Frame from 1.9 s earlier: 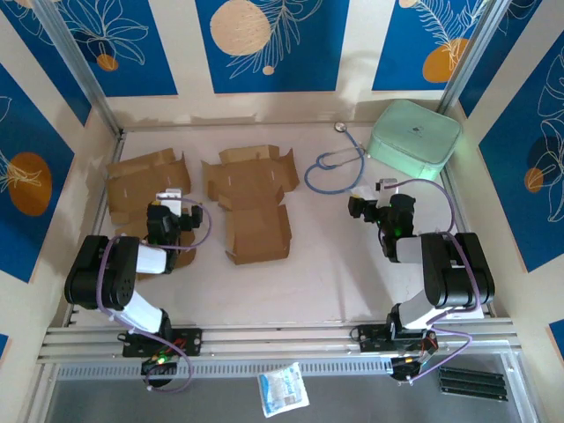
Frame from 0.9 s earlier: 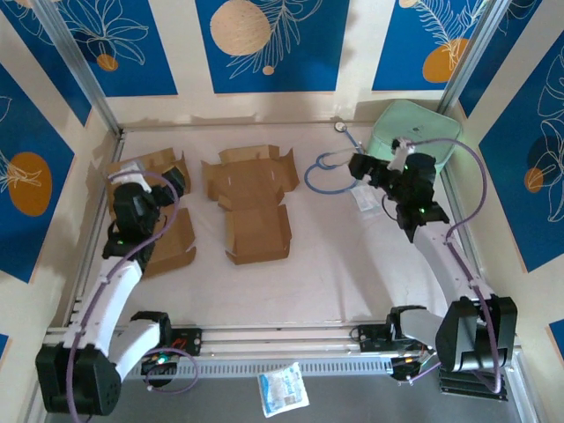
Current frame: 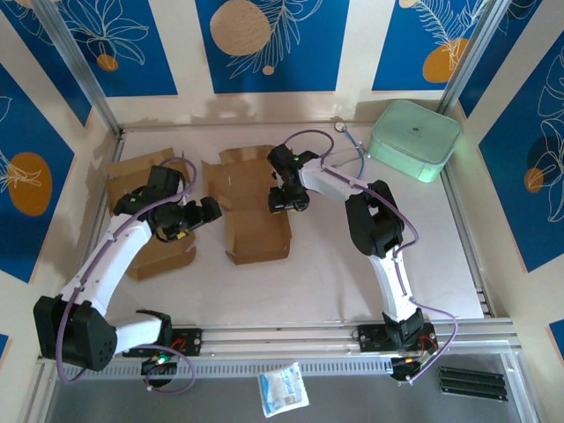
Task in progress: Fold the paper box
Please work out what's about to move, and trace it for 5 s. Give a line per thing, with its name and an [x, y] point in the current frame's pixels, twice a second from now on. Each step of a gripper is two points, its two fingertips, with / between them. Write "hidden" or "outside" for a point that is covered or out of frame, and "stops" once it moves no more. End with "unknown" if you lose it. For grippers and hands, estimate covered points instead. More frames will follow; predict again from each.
brown cardboard box: [254, 202] [270, 219] [280, 241] [285, 244] [286, 243] [291, 239] [290, 235] [287, 239] [285, 235] [274, 232] [262, 227]
robot's left gripper: [189, 230]/[217, 216] [194, 194]/[223, 196] [217, 183]/[240, 194] [224, 205]/[243, 213] [229, 213]/[240, 218] [236, 213]/[237, 213] [249, 191]/[249, 191] [255, 191]/[256, 192] [256, 188]/[256, 188] [250, 176]/[254, 183] [216, 171]/[231, 163]
robot's right gripper: [278, 211]/[292, 209] [301, 220]/[301, 220] [316, 238]/[316, 238] [320, 233]/[321, 232] [319, 232]/[322, 228] [295, 192]/[305, 179] [285, 185]/[287, 163] [281, 182]/[281, 168] [282, 183]/[282, 176] [281, 178]/[281, 176] [273, 179]/[273, 178]

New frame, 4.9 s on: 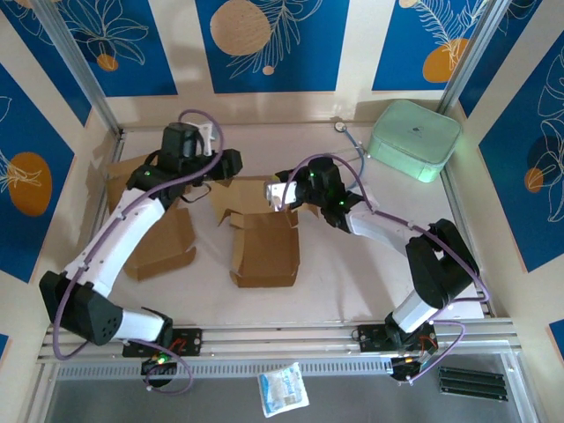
robot's left gripper: [221, 162]/[238, 160] [229, 181]/[238, 170] [238, 180]/[240, 177] [219, 200]/[234, 196] [226, 229]/[240, 230] [231, 226]/[246, 229] [240, 222]/[254, 225] [229, 220]/[244, 224] [249, 222]/[261, 225] [256, 224]/[268, 227] [209, 183]/[228, 187]
robot's right gripper: [275, 180]/[275, 178] [274, 182]/[274, 180] [275, 183]/[275, 182] [277, 187]/[277, 186] [278, 188]/[278, 187] [282, 189]/[282, 188] [283, 188]/[283, 187] [284, 188]/[284, 187] [285, 188]/[285, 187] [288, 190]/[288, 188] [289, 191]/[289, 189]

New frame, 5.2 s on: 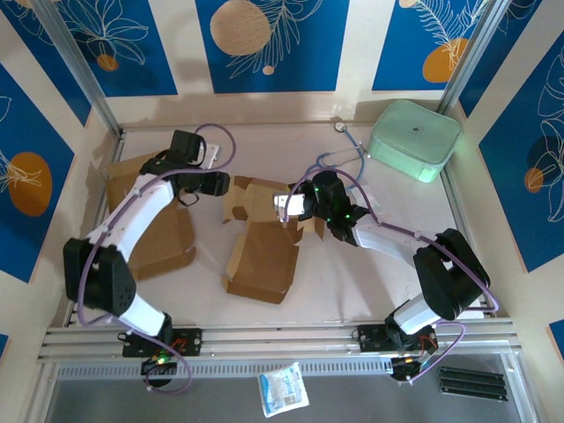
brown cardboard box: [267, 236] [266, 235] [266, 235] [266, 234] [266, 234] [267, 234] [267, 233] [268, 232] [269, 229] [270, 227] [271, 224]
robot's left gripper: [207, 181]/[225, 185] [231, 191]/[232, 191] [234, 190]/[234, 191] [237, 186]/[237, 186] [240, 185]/[240, 185] [244, 185]/[244, 185] [249, 184]/[250, 184] [254, 191]/[257, 190] [238, 190]/[253, 193] [240, 194]/[252, 198] [254, 194]/[254, 194]
robot's right gripper: [289, 191]/[289, 189] [287, 194]/[287, 193] [278, 193]/[285, 169] [279, 182]/[298, 174] [272, 199]/[289, 194] [276, 202]/[289, 197] [277, 203]/[288, 197] [281, 200]/[292, 194] stops

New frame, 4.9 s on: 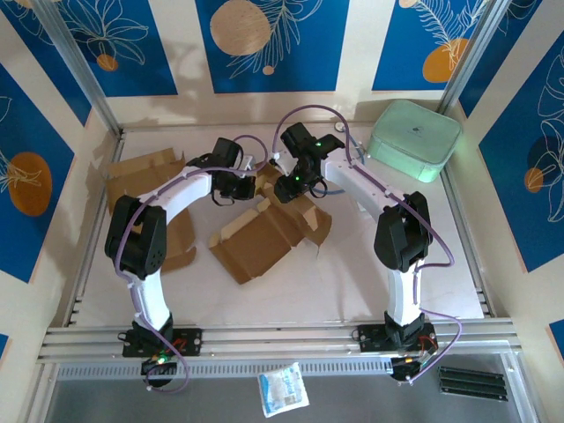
brown cardboard box: [271, 225] [273, 223] [274, 221] [275, 220] [275, 219] [273, 216] [275, 221] [272, 225] [272, 229] [273, 234] [272, 239]
robot's left gripper: [253, 195]/[253, 195] [257, 196]/[260, 196] [245, 174]/[262, 180] [258, 188]/[260, 189] [263, 188]/[263, 188] [267, 185]/[267, 185] [267, 195]/[267, 195] [273, 206]/[273, 206] [258, 221]/[269, 219] [234, 180]/[251, 197] [249, 190]/[258, 204]
robot's right gripper: [283, 198]/[294, 191] [287, 198]/[297, 191] [287, 197]/[298, 190] [289, 197]/[299, 190] [290, 194]/[301, 187] [291, 192]/[302, 185] [293, 193]/[304, 187] [292, 196]/[302, 189] [284, 209]/[294, 200] [283, 210]/[292, 202] [283, 214]/[292, 206]

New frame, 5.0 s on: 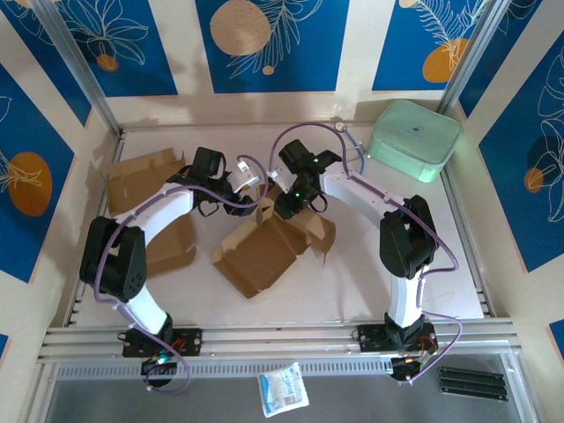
brown cardboard box: [272, 239] [272, 239] [272, 238] [272, 238] [274, 238] [275, 238] [270, 238] [273, 238] [280, 239] [283, 246] [284, 248]
robot's left gripper: [249, 190]/[257, 205] [262, 192]/[267, 202] [267, 195]/[272, 206] [269, 199]/[273, 207] [274, 201]/[277, 208] [276, 201]/[281, 209] [277, 204]/[278, 205] [280, 203]/[280, 204] [279, 204]/[280, 205] [271, 208]/[273, 208] [254, 211]/[263, 213]
robot's right gripper: [284, 214]/[292, 206] [285, 214]/[293, 206] [286, 214]/[295, 207] [283, 212]/[294, 206] [284, 210]/[296, 206] [285, 204]/[297, 203] [282, 203]/[294, 203] [281, 199]/[301, 200] [303, 194]/[326, 196] [318, 187]/[344, 193] [308, 199]/[335, 202]

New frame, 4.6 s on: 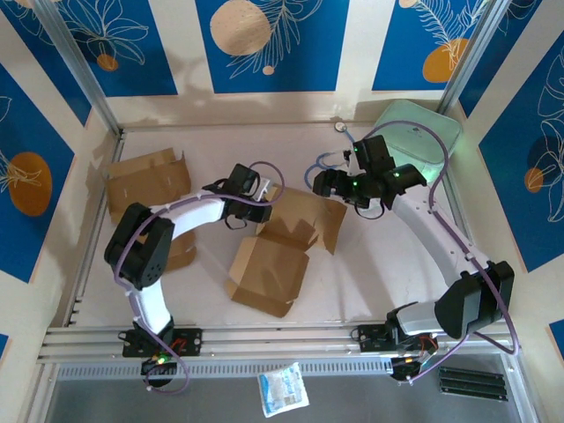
brown cardboard box: [284, 248] [284, 248] [284, 249] [284, 249] [284, 249] [282, 260] [280, 250] [279, 242] [280, 240] [280, 242] [284, 246]
robot's left gripper: [265, 213]/[269, 214] [253, 208]/[263, 210] [263, 177]/[276, 182] [259, 188]/[272, 192] [261, 192]/[269, 195] [264, 202]/[264, 202] [263, 195]/[263, 195] [264, 189]/[265, 189] [240, 181]/[258, 181] [246, 204]/[261, 193] [251, 207]/[261, 199]
robot's right gripper: [318, 189]/[344, 196] [307, 201]/[334, 204] [324, 202]/[352, 206] [327, 204]/[355, 209] [324, 203]/[352, 207] [317, 200]/[345, 203] [310, 213]/[334, 207] [322, 205]/[328, 201] [318, 187]/[318, 187] [306, 193]/[306, 193] [298, 206]/[311, 197]

